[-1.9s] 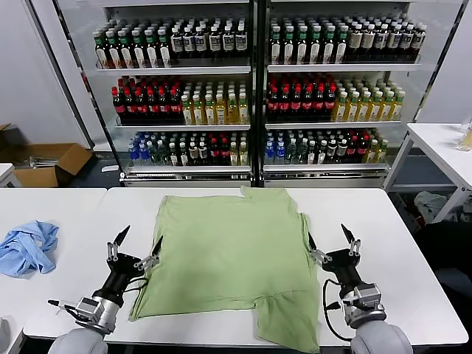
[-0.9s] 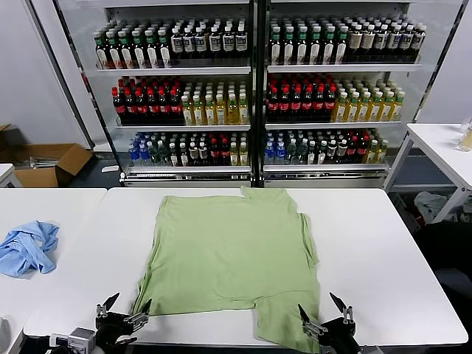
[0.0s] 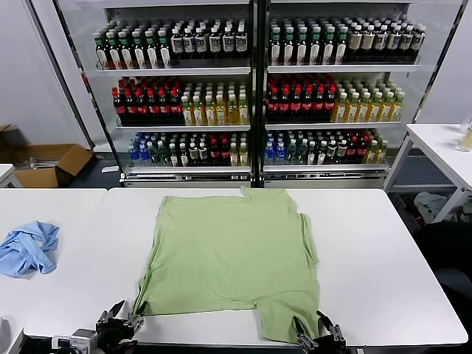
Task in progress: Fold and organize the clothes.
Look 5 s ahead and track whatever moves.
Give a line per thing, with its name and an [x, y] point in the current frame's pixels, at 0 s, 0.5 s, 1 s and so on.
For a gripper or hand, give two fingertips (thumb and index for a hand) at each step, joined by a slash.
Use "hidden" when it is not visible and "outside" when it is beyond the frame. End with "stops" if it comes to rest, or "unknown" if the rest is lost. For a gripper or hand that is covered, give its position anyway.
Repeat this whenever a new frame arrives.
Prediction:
green polo shirt: [236, 259] [235, 257] [235, 259] [233, 271] [235, 260] [235, 251] [235, 246] stops
robot's left gripper: [127, 303]/[147, 305] [141, 304]/[143, 305] [140, 301]/[141, 302] [132, 319]/[134, 320] [133, 292]/[135, 293] [140, 262]/[142, 262] [149, 246]/[150, 246] [148, 245]/[150, 245] [129, 244]/[144, 246] [138, 269]/[164, 273] [139, 279]/[158, 281]
robot's right gripper: [312, 318]/[296, 322] [304, 321]/[302, 321] [310, 316]/[308, 316] [311, 325]/[309, 326] [315, 285]/[313, 286] [317, 259]/[315, 260] [306, 255]/[305, 255] [308, 253]/[302, 254] [323, 265]/[301, 269] [325, 278]/[298, 281] [317, 283]/[303, 284]

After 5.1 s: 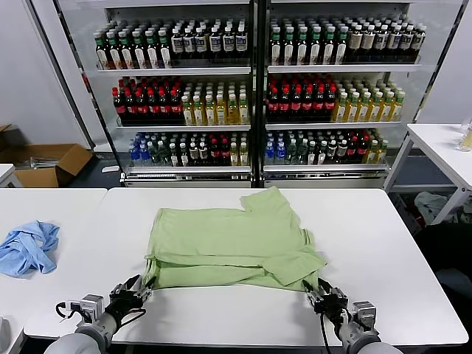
green polo shirt: [235, 246] [235, 248] [236, 256] [237, 268] [235, 273] [235, 277] stops
robot's left gripper: [141, 279]/[157, 281] [148, 278]/[149, 278] [144, 281]/[145, 281] [141, 305]/[143, 305] [133, 309]/[144, 311] [134, 272]/[163, 278] [134, 235]/[161, 239] [138, 222]/[162, 225] [141, 225]/[163, 228] [142, 227]/[164, 230] [147, 229]/[160, 231]
robot's right gripper: [315, 284]/[305, 285] [314, 287]/[312, 287] [319, 296]/[316, 297] [320, 308]/[318, 308] [330, 301]/[317, 305] [339, 252]/[309, 259] [315, 212]/[289, 215] [297, 196]/[273, 197] [286, 200]/[263, 201] [282, 203]/[260, 204] [278, 208]/[265, 209]

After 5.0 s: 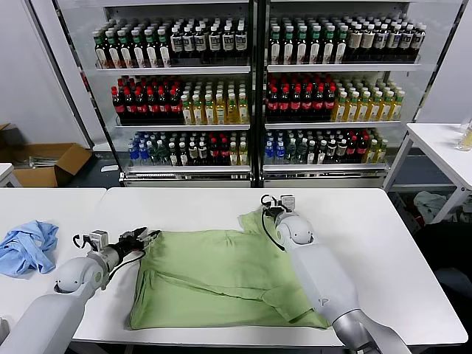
green polo shirt: [235, 277] [235, 277] [235, 277] [235, 278] [235, 285] [232, 290] stops
robot's left gripper: [147, 229]/[160, 231] [155, 232]/[156, 233] [151, 227]/[152, 227] [150, 236]/[151, 236] [146, 252]/[147, 252] [145, 261]/[146, 262] [143, 265]/[144, 266] [137, 270]/[146, 272] [128, 273]/[155, 272] [135, 284]/[158, 280] [148, 284]/[154, 283]
robot's right gripper: [278, 208]/[265, 209] [273, 210]/[271, 210] [277, 204]/[275, 204] [286, 217]/[284, 217] [295, 238]/[293, 238] [304, 254]/[302, 254] [308, 267]/[306, 267] [321, 266]/[308, 268] [338, 259]/[308, 263] stops

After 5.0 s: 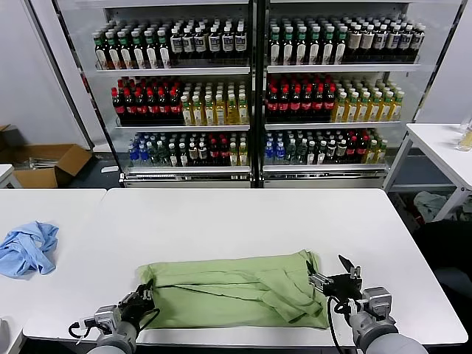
green polo shirt: [232, 292] [212, 289] [130, 284] [158, 283] [172, 283] [174, 282] [176, 282] [176, 282] [176, 282] [177, 282] [159, 276]
robot's left gripper: [148, 284]/[154, 283] [126, 267]/[128, 267] [52, 248]/[55, 247] [137, 250]/[139, 250] [188, 256]/[189, 256] [199, 249]/[209, 247] [147, 256]/[174, 254] [117, 273]/[146, 269] [127, 276]/[145, 274] [142, 274]/[145, 273] [99, 252]/[101, 252]
robot's right gripper: [338, 258]/[306, 263] [335, 253]/[304, 258] [333, 243]/[301, 248] [333, 241]/[302, 246] [334, 241]/[302, 247] [333, 239]/[302, 245] [333, 239]/[301, 244] [335, 238]/[303, 244] [335, 238]/[303, 244] [336, 238]/[304, 243] [339, 236]/[307, 241]

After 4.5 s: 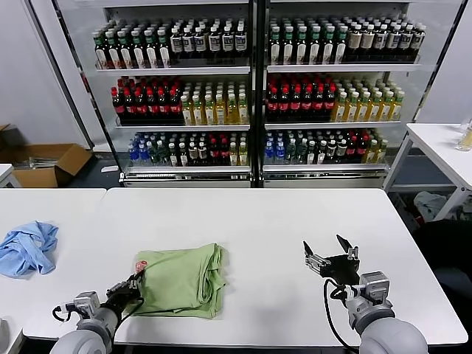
green polo shirt: [177, 282] [159, 276] [142, 269] [146, 267] [184, 270] [204, 280] [204, 280] [204, 280] [204, 280] [237, 268] [252, 267]
robot's left gripper: [142, 274]/[145, 273] [99, 252]/[101, 252] [70, 226]/[72, 226] [189, 245]/[191, 245] [210, 238]/[216, 237] [204, 233]/[225, 232] [157, 233]/[186, 236] [145, 236]/[175, 239] [143, 239]/[173, 241] [145, 232]/[175, 237] [149, 226]/[181, 235]
robot's right gripper: [336, 238]/[304, 243] [339, 236]/[307, 241] [341, 236]/[308, 242] [341, 236]/[308, 242] [341, 236]/[308, 241] [331, 236]/[300, 242] [280, 266]/[253, 272] [257, 278]/[238, 282] [243, 280]/[240, 280] [276, 252]/[274, 253] [304, 245]/[296, 247]

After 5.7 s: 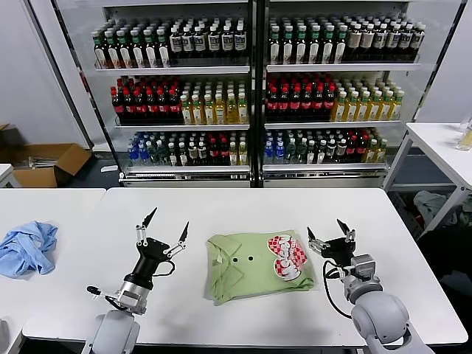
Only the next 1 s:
human hand: outside [448, 234]/[438, 227] [438, 245]/[428, 238]
robot's left gripper: [155, 207]/[187, 220] [147, 213]/[178, 221] [149, 214]/[180, 221]
robot's right gripper: [337, 223]/[308, 229] [344, 213]/[315, 218] [356, 206]/[326, 213]

